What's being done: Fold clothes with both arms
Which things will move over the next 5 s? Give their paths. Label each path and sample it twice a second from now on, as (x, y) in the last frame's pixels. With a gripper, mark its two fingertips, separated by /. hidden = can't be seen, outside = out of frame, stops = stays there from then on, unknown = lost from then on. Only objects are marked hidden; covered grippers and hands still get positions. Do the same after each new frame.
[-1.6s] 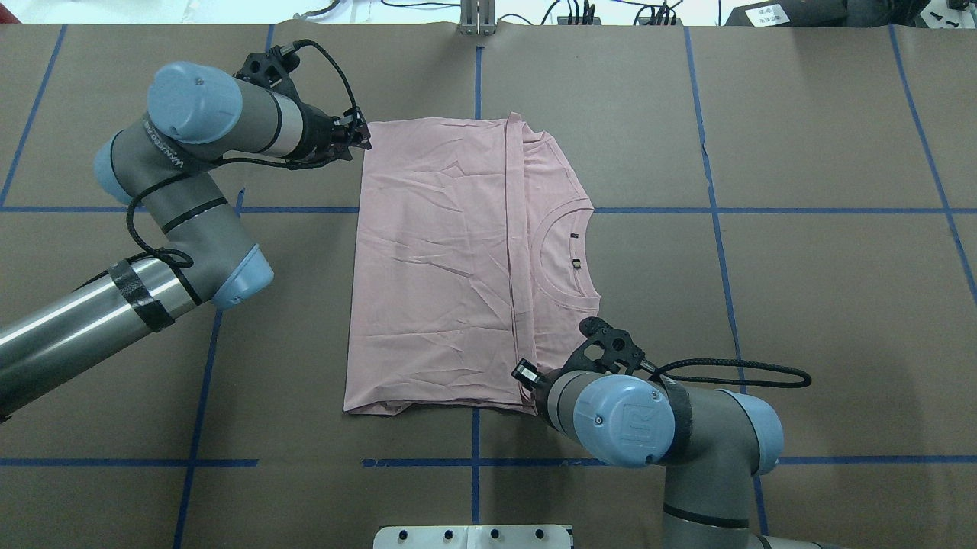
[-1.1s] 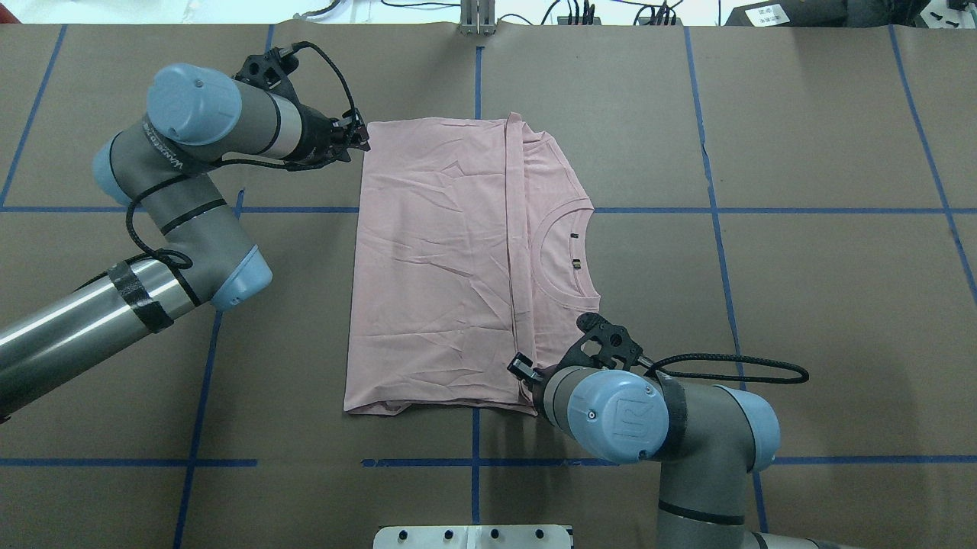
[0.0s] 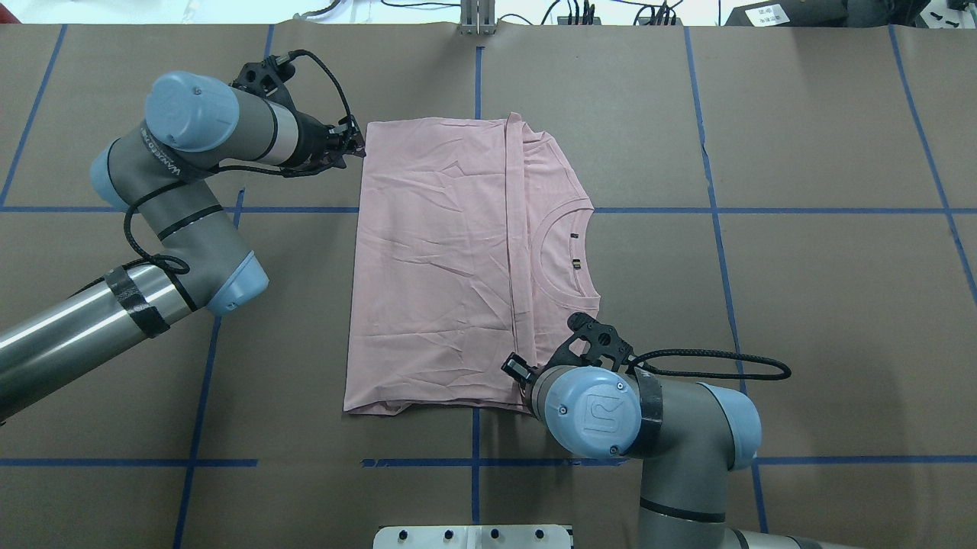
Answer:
robot's left gripper: (345, 163)/(363, 153) (345, 163)/(363, 152) (345, 164)/(363, 153) (350, 170)/(368, 158) (340, 261)/(359, 246) (338, 368)/(360, 350) (345, 406)/(367, 388) (344, 407)/(366, 390) (341, 408)/(364, 390) (346, 405)/(362, 393) (358, 399)/(359, 399)
robot's right gripper: (522, 376)/(556, 400) (525, 379)/(550, 397) (535, 387)/(536, 388) stops

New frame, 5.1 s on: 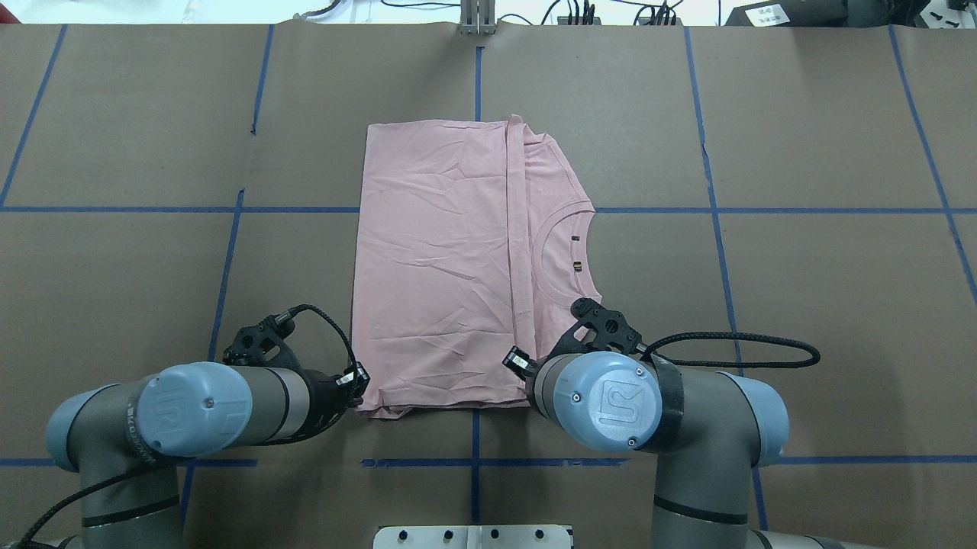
pink T-shirt: (464, 265) (477, 275) (488, 270) (489, 255) (486, 250) stops
robot's left gripper: (359, 399)/(360, 399) (365, 402)/(366, 402) (379, 247)/(379, 247) (372, 200)/(372, 199) (383, 189)/(384, 189) (338, 152)/(359, 143) (292, 135)/(342, 123) (118, 90)/(171, 104) outside outside outside
robot's right gripper: (536, 382)/(537, 383) (560, 405)/(561, 406) (556, 278)/(557, 280) (552, 207)/(553, 208) (543, 192)/(544, 193) (563, 121)/(579, 132) (626, 86)/(673, 112) (783, 82)/(834, 94) (964, 86)/outside outside outside

